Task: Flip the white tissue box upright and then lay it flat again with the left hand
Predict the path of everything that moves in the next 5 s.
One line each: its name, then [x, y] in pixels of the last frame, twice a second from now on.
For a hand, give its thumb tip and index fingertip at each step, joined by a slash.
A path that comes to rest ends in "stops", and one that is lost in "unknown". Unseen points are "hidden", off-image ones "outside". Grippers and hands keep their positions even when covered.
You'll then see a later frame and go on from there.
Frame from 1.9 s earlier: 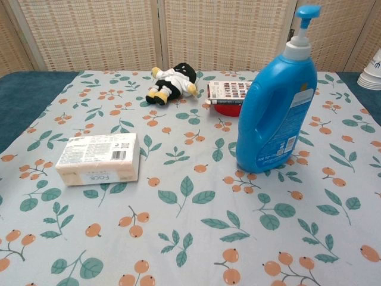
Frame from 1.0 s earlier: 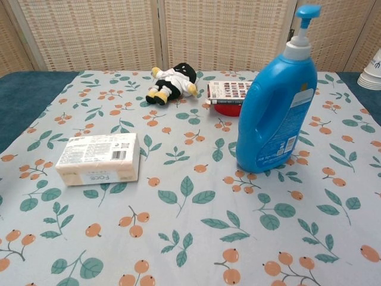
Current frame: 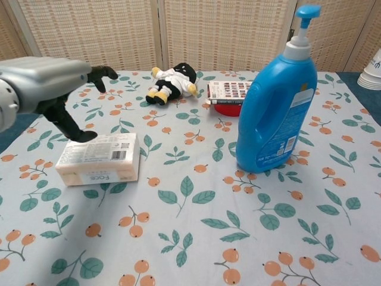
white and peach tissue pack: [99, 159] [99, 159] [99, 159] [99, 159] [101, 159] [105, 151] [122, 107] [124, 85] [138, 116] [132, 130] [132, 141]
left robot hand: [96, 135]/[117, 77] [106, 154]/[123, 101] [111, 165]/[126, 110] [114, 173]/[127, 120] [119, 176]/[130, 129] [123, 165]/[130, 126] [134, 115]/[132, 71] [127, 82]/[111, 47] [135, 113]/[125, 81] [127, 127]/[123, 95] [126, 140]/[124, 105]

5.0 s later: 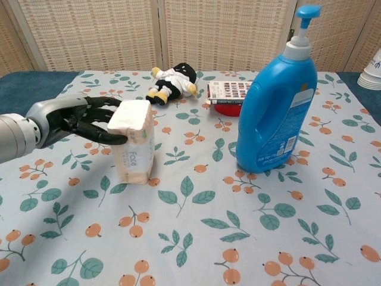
left robot hand: [126, 140]/[124, 105] [122, 143]/[123, 100] [109, 129]/[114, 85] [92, 127]/[118, 79] [89, 116]/[134, 57] [88, 142]/[138, 87] [110, 141]/[151, 86] [123, 137]/[154, 84] [126, 140]/[153, 88] [126, 140]/[148, 98] [129, 132]/[146, 98]

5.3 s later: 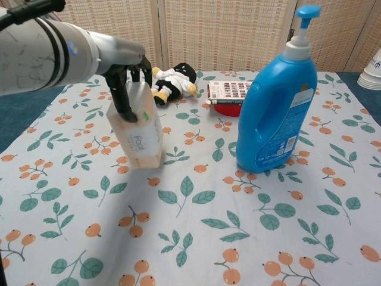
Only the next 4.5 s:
white and peach tissue pack: [136, 125] [149, 92] [138, 76] [119, 99] [113, 118] [111, 134] [110, 144] [112, 150] stops
left robot hand: [135, 121]/[149, 86] [139, 87]/[141, 53] [116, 75]/[113, 45] [97, 104]/[91, 73] [92, 123]/[85, 95] [90, 140]/[84, 112] [88, 152]/[80, 121] [90, 160]/[76, 118] [78, 148]/[64, 94] [34, 102]/[23, 36]

